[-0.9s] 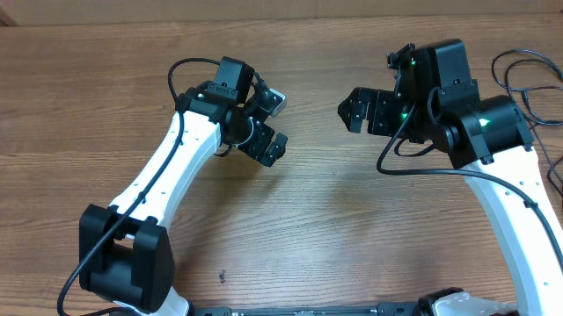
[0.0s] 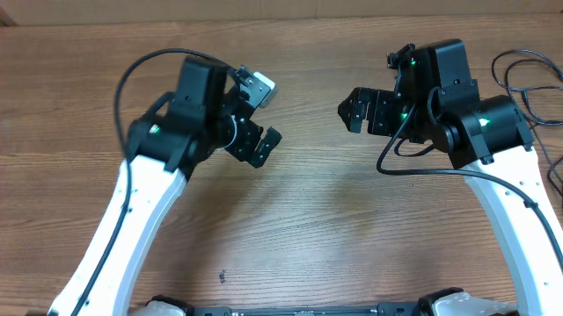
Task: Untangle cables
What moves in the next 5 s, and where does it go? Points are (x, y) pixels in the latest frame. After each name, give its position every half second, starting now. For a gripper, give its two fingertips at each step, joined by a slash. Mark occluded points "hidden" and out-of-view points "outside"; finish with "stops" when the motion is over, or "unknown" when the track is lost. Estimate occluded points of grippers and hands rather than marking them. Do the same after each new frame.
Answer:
robot's left gripper: (241, 113)/(279, 140) (213, 111)/(260, 148) (195, 172)/(239, 202) (201, 171)/(247, 204) (187, 182)/(239, 209) (168, 178)/(216, 191) (154, 182)/(202, 189) stops
robot's right gripper: (342, 112)/(386, 117) (342, 112)/(386, 117) (342, 112)/(386, 117) (342, 112)/(386, 117) (342, 112)/(386, 117) (342, 112)/(386, 117) (342, 112)/(386, 117) (342, 112)/(386, 117) (344, 108)/(389, 113) (351, 109)/(396, 111) (386, 124)/(428, 119)

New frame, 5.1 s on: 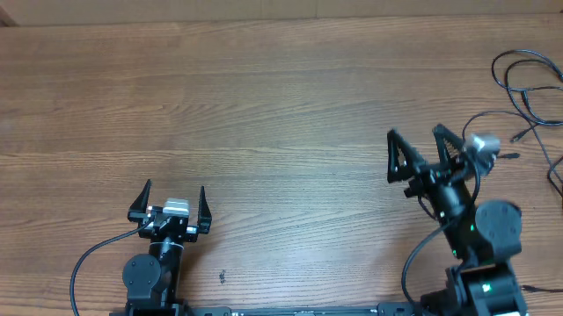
robot's right gripper: (392, 134)/(434, 128) (394, 167)/(434, 160) (396, 177)/(435, 172) (392, 181)/(437, 173) stops

